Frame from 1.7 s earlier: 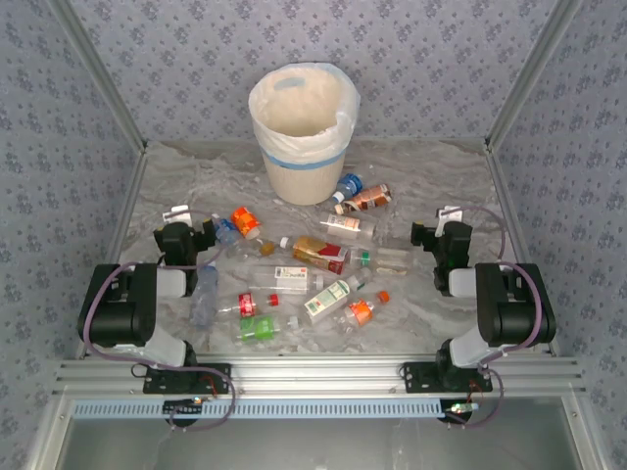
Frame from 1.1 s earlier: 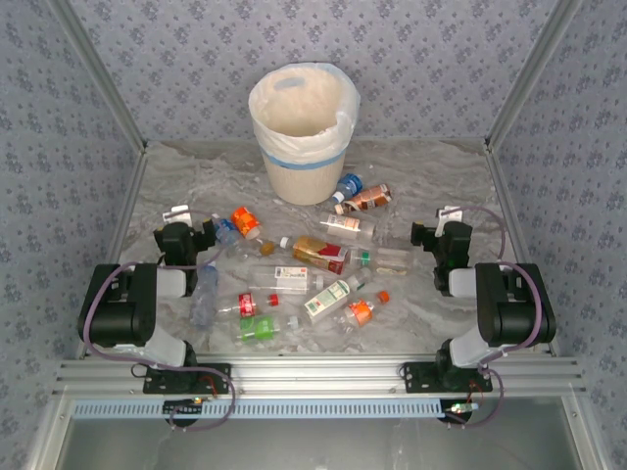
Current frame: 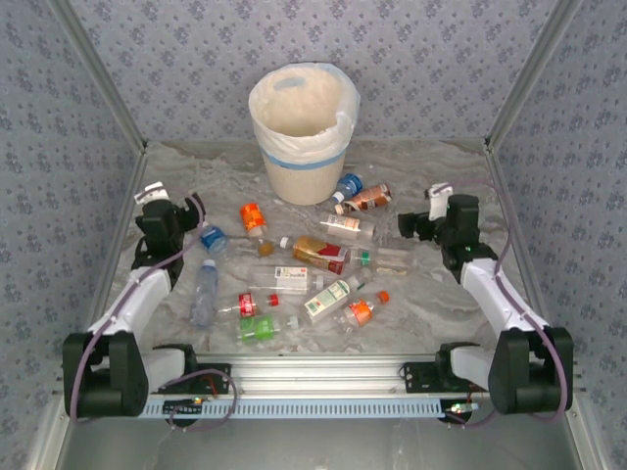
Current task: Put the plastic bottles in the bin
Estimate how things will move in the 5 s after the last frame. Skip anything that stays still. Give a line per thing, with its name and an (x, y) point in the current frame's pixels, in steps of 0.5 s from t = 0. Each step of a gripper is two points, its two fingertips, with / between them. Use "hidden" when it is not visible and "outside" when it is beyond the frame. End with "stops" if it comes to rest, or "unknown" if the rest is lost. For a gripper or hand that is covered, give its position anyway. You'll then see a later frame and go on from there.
clear bottle with green neck band: (382, 259) (382, 258) (383, 257) (382, 246) (375, 196) (364, 142) (329, 80) hidden hidden hidden hidden
robot's left gripper: (155, 212)/(189, 197) (162, 235)/(190, 213) (164, 245)/(191, 222) (164, 247)/(191, 224) (163, 250)/(189, 226) (161, 256)/(187, 231) (161, 264)/(188, 239) (161, 267)/(188, 242) (168, 268)/(195, 244) (176, 283)/(205, 261) (189, 292)/(219, 273)
robot's right gripper: (404, 214)/(439, 209) (390, 270)/(408, 245) (391, 280)/(399, 255) (395, 273)/(401, 256) (396, 246)/(406, 229) (364, 161)/(379, 145) (325, 107)/(343, 97) (313, 116)/(336, 106) (332, 117)/(360, 107) (333, 119)/(370, 109) (370, 147)/(410, 147)

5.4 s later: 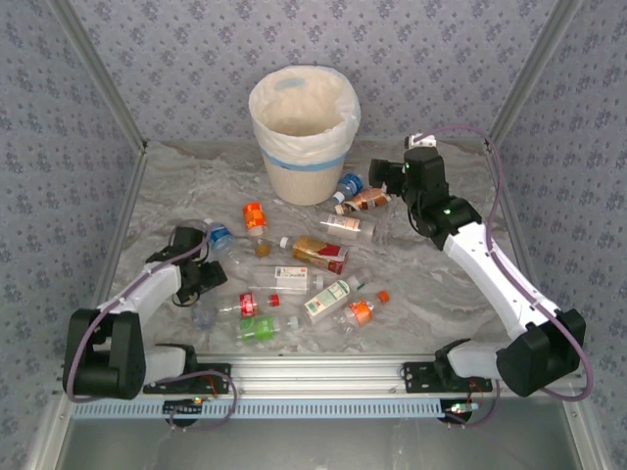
unlabelled pale blue bottle: (205, 295) (199, 289) (183, 277) (189, 221) (232, 131) (268, 95) (283, 98) hidden hidden hidden hidden
robot's left gripper: (194, 291)/(218, 279) (187, 284)/(201, 276) (172, 273)/(185, 264) (173, 222)/(184, 213) (226, 106)/(237, 103) (264, 64)/(276, 61) (277, 96)/(296, 91) (271, 109)/(305, 105) (253, 157)/(286, 149) (204, 200)/(238, 186) (177, 219)/(209, 198)
robot's right gripper: (381, 163)/(419, 167) (386, 160)/(425, 166) (392, 170)/(432, 177) (393, 182)/(431, 189) (395, 182)/(432, 189) (399, 187)/(436, 196) (403, 194)/(440, 203) (396, 207)/(434, 213) (392, 211)/(429, 215) (351, 267)/(377, 244) (366, 325)/(365, 293)

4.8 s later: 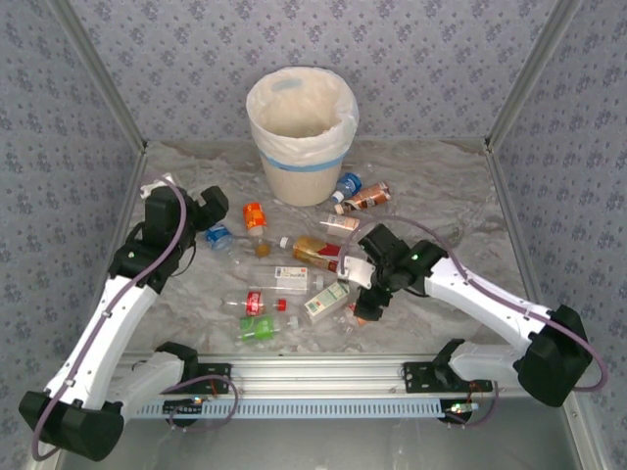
clear bottle with orange cap and label: (361, 312) (361, 312) (360, 311) (363, 307) (376, 276) (344, 226) (319, 134) (324, 87) hidden hidden hidden
robot's left gripper: (183, 214)/(215, 194) (173, 223)/(204, 201) (172, 225)/(203, 203) (172, 226)/(202, 204) (170, 229)/(200, 205) (168, 231)/(197, 208) (165, 232)/(194, 208) (163, 237)/(192, 212) (164, 240)/(192, 215) (165, 241)/(192, 215) (173, 251)/(197, 223)
robot's right gripper: (358, 309)/(366, 278) (368, 332)/(360, 302) (364, 330)/(354, 305) (370, 325)/(364, 305) (377, 298)/(378, 278) (334, 238)/(344, 224) (304, 135)/(318, 124) (313, 78)/(329, 75) (319, 103)/(338, 100) (312, 110)/(341, 103) (319, 126)/(356, 115)

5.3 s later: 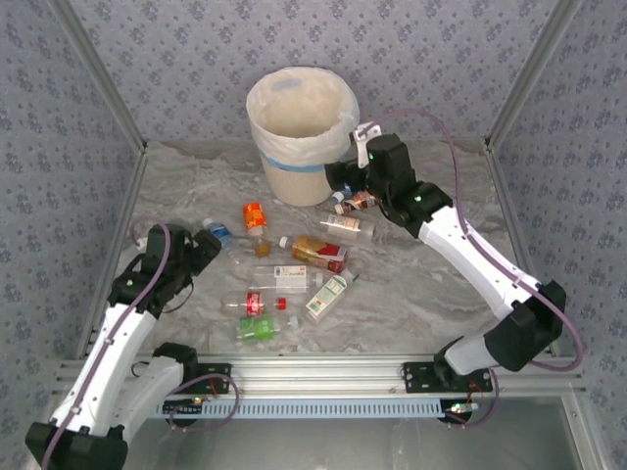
bottle with bright green label: (265, 327) (265, 327) (265, 327) hidden hidden hidden hidden hidden (273, 105) (289, 93) (297, 98)
cola bottle with red cap: (253, 303) (253, 303) (252, 301) (243, 293) (217, 276) stops
robot's left gripper: (186, 270)/(211, 243) (222, 311)/(257, 295) (248, 320)/(284, 332) (230, 313)/(265, 325) (218, 312)/(254, 313) (237, 317)/(256, 319) (256, 287)/(270, 290) (268, 197)/(283, 198) (269, 98)/(284, 97) (284, 101)/(299, 98) (285, 118)/(314, 112)
robot's right gripper: (334, 163)/(372, 152) (351, 192)/(388, 182) (359, 187)/(397, 181) (363, 185)/(400, 181) (363, 185)/(400, 182) (362, 185)/(399, 183) (362, 184)/(399, 182) (361, 178)/(396, 182) (366, 180)/(400, 185) (377, 187)/(413, 194) (386, 193)/(422, 202)

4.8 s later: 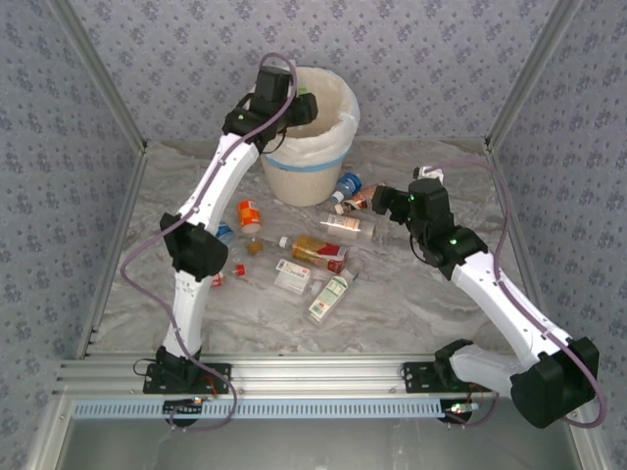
square bottle with white and green label: (332, 294) (332, 294) (332, 294) (332, 294) (338, 295) (351, 295) (362, 290) (369, 250) (356, 157) (329, 91) (302, 97)
robot's left gripper: (287, 109)/(308, 105) (289, 118)/(322, 111) (268, 121)/(301, 117) (218, 170)/(252, 161) (189, 191)/(226, 178) (192, 193)/(228, 180) (183, 198)/(218, 181) (177, 214)/(210, 193) (159, 235)/(188, 209) (153, 243)/(183, 218) (160, 250)/(190, 226)
robot's right gripper: (383, 191)/(419, 200) (384, 197)/(419, 204) (359, 229)/(393, 233) (333, 262)/(366, 272) (332, 279)/(362, 286) (340, 285)/(367, 292) (350, 282)/(371, 287) (357, 243)/(378, 246) (343, 140)/(363, 143) (315, 65)/(334, 67) (290, 75)/(309, 76)

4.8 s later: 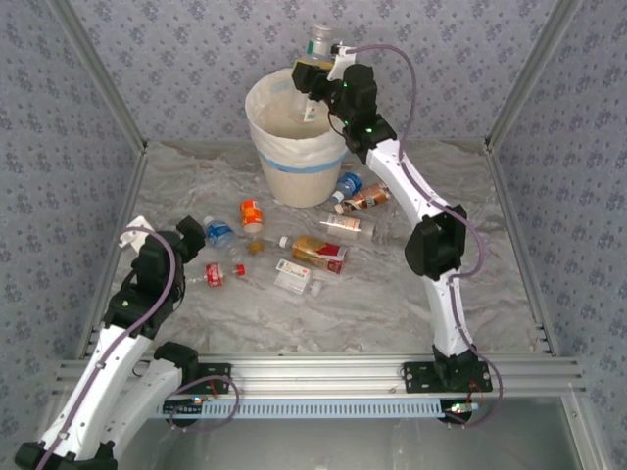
square bottle with white and green label: (312, 75) (288, 129) hidden hidden hidden hidden hidden hidden hidden hidden hidden
cola bottle with red cap: (213, 275) (213, 275) (213, 275) (213, 275) (213, 275) (213, 275) (209, 270) (199, 257) (190, 244) (192, 179) (222, 124)
robot's left gripper: (156, 248)/(186, 222) (168, 253)/(199, 230) (175, 255)/(204, 231) (177, 264)/(201, 237) (180, 287)/(196, 253) (205, 290)/(207, 255) (214, 293)/(213, 264) (204, 282)/(211, 262) (189, 262)/(203, 246) (174, 182)/(191, 167) (213, 127)/(231, 117)
robot's right gripper: (298, 62)/(316, 64) (278, 91)/(304, 91) (283, 91)/(314, 86) (320, 142)/(354, 136) (359, 179)/(394, 181) (363, 177)/(399, 180) (368, 175)/(404, 179) (369, 176)/(406, 180) (370, 176)/(406, 180) (371, 173)/(407, 179) (377, 172)/(414, 179)

